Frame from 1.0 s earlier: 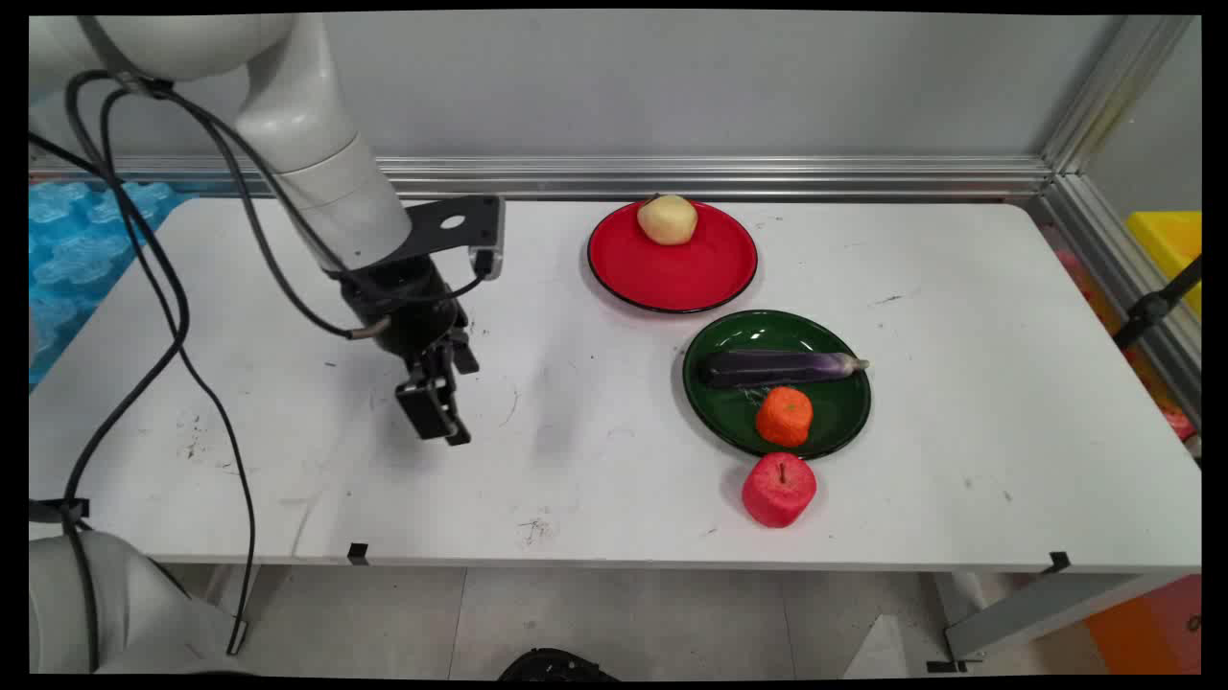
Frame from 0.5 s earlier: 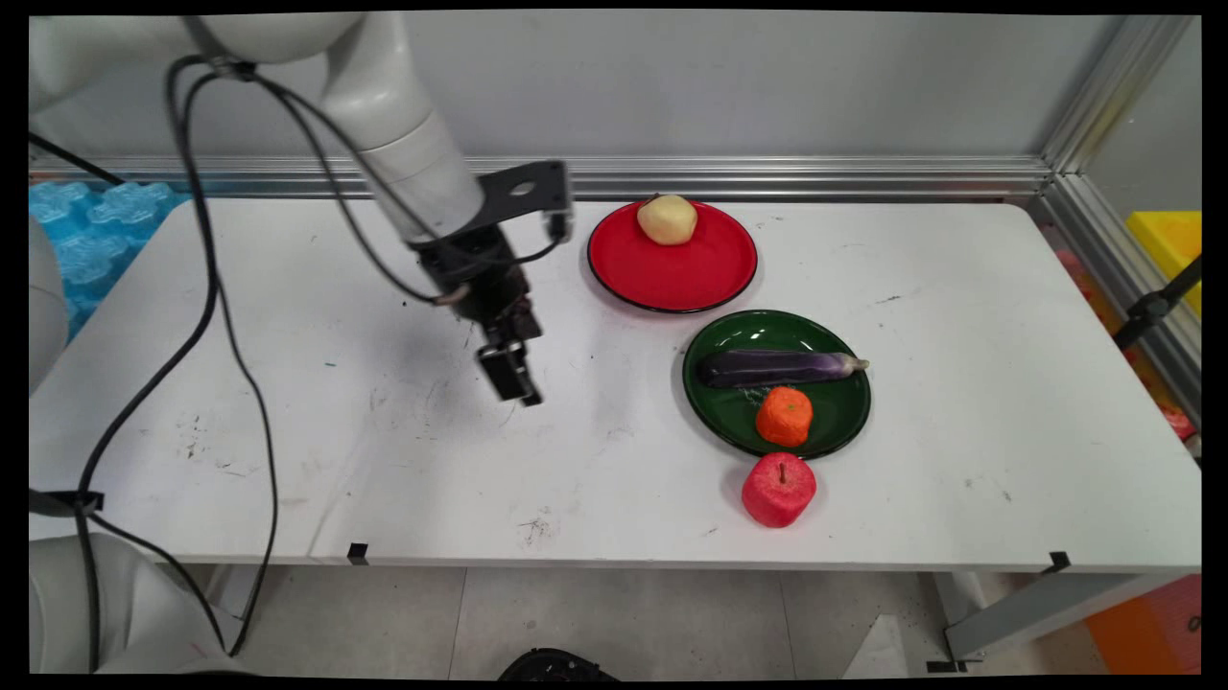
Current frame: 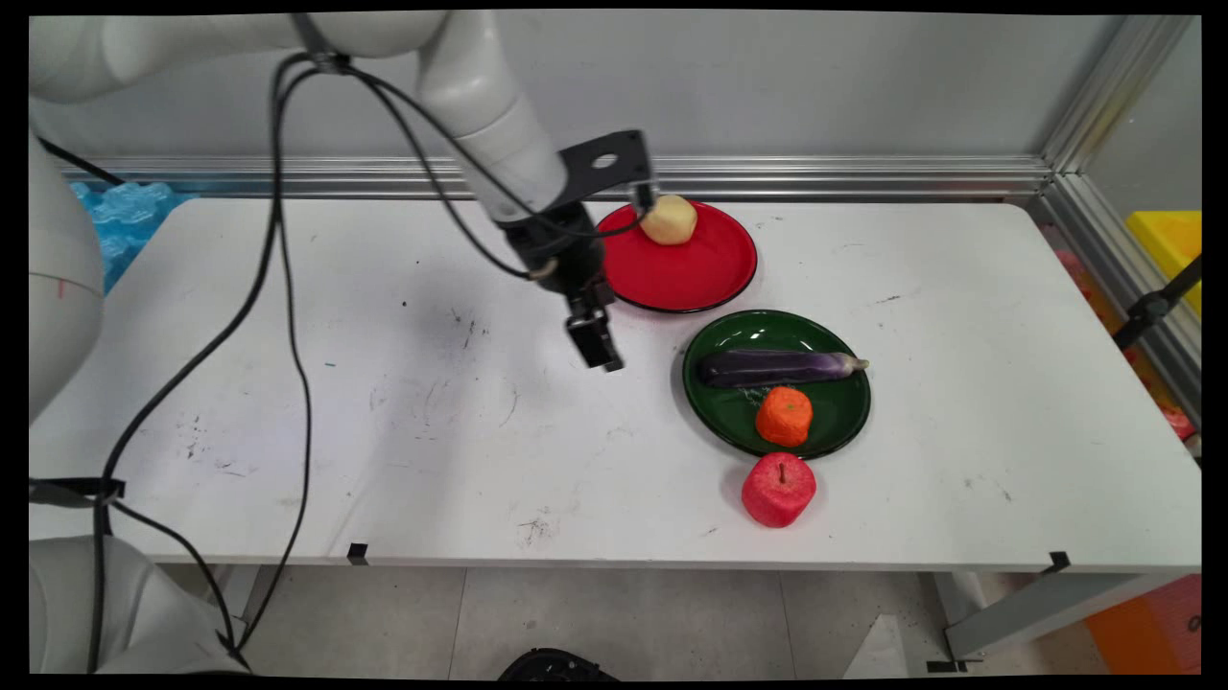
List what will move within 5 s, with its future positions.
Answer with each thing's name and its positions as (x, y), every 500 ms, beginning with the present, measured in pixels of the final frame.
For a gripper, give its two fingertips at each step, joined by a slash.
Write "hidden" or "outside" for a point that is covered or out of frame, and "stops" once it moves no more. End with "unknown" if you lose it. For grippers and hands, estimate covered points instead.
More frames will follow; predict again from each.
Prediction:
purple eggplant: (775, 368) (775, 368) (775, 368) (775, 368) (777, 364) (781, 355) (785, 345) (722, 322) (640, 320) (583, 322) (573, 327)
robot gripper: (614, 368)/(606, 312) (690, 357)/(677, 302) (726, 373)/(711, 317) (744, 387)/(728, 334) (752, 389)/(736, 342) (752, 375)/(739, 339) (752, 360)/(743, 335) (689, 337)/(682, 312) (606, 336)/(602, 311) (548, 338)/(548, 315) (540, 342)/(540, 319)

